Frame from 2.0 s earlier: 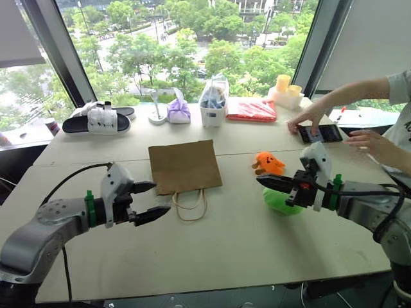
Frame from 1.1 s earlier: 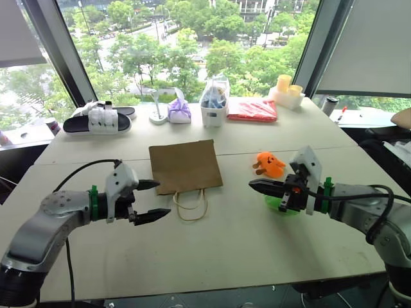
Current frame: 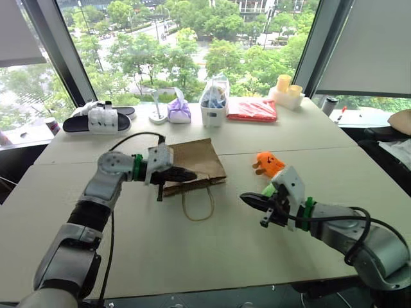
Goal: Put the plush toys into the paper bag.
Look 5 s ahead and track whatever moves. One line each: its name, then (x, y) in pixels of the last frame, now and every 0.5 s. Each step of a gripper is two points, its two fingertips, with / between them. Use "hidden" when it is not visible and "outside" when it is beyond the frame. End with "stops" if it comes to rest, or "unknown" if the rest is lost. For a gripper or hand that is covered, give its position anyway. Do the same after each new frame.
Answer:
brown paper bag: (187, 167) (191, 176) (192, 178) (193, 177) (193, 177) (193, 178) (195, 176) (191, 178) (192, 176) (189, 175) (188, 175)
green plush toy: (283, 198) (279, 195) (279, 195) (278, 194) (275, 188) (272, 182) (241, 175) (207, 180) (198, 180) (193, 182) (194, 183)
orange plush toy: (269, 165) (265, 164) (265, 164) (265, 164) (265, 164) (265, 164) (265, 164) (265, 164) (265, 164) (261, 164) (259, 160)
left gripper: (196, 174)/(197, 177) (211, 159)/(211, 162) (201, 138)/(201, 140) (202, 137)/(202, 139) (202, 138)/(202, 140) (202, 139)/(202, 141) (200, 138)/(200, 140) (200, 133)/(200, 135) (203, 131)/(204, 133) (198, 126)/(198, 129) (199, 126)/(199, 129)
right gripper: (240, 195)/(241, 197) (191, 185)/(192, 189) (193, 185)/(194, 192) (210, 176)/(211, 181) (231, 175)/(230, 182) (252, 174)/(250, 182) (239, 170)/(235, 182) (203, 175)/(200, 187) (193, 173)/(193, 184) (273, 151)/(260, 162) (258, 155)/(249, 164)

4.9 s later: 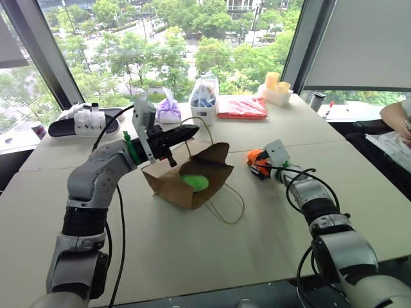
brown paper bag: (188, 175) (189, 175) (187, 174) (185, 173) (183, 175) (183, 175) (183, 175) (188, 169) (197, 171) (199, 173) (200, 173)
green plush toy: (193, 183) (196, 184) (197, 182) (197, 181) (196, 181) (195, 182) (194, 184) (195, 175) hidden hidden hidden
orange plush toy: (259, 162) (256, 151) (227, 156) (199, 161) (200, 165) (198, 166) (199, 167) (195, 160) (203, 165) (206, 167) (207, 167)
left gripper: (199, 126)/(199, 129) (198, 125)/(198, 128) (201, 125)/(201, 128) (204, 126)/(204, 128) (200, 124)/(200, 126) (190, 121)/(191, 123) (188, 120)/(189, 122) (184, 113)/(185, 115) (176, 125)/(177, 127) (168, 135)/(178, 139) (156, 144)/(169, 151)
right gripper: (259, 156)/(249, 166) (257, 150)/(250, 157) (229, 153)/(222, 162) (200, 157)/(193, 167) (207, 153)/(195, 167) (258, 162)/(240, 180) (247, 178)/(235, 187) (241, 162)/(238, 165) (231, 144)/(230, 146) (230, 139)/(225, 143) (254, 116)/(245, 119)

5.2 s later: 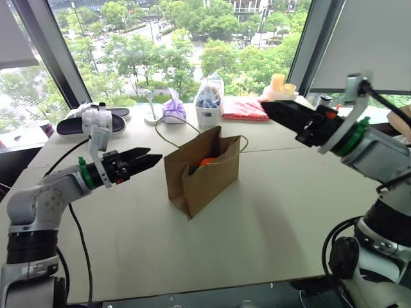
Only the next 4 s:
brown paper bag: (201, 173) (202, 173) (204, 174) (204, 173) (205, 171) (216, 172) (226, 183) (224, 190) (224, 191)
left gripper: (151, 149)/(162, 156) (164, 165)/(173, 176) (180, 174)/(187, 189) (189, 176)/(199, 190) (191, 176)/(200, 183) (196, 177)/(199, 179) (199, 183)/(201, 185) (189, 185)/(192, 194) (175, 179)/(178, 198)
right gripper: (268, 101)/(260, 103) (247, 136)/(246, 138) (209, 170)/(209, 173) (199, 181)/(199, 184) (222, 174)/(221, 176) (265, 175)/(265, 177) (300, 182)/(299, 184) (296, 184)/(295, 186) (289, 183)/(288, 185)

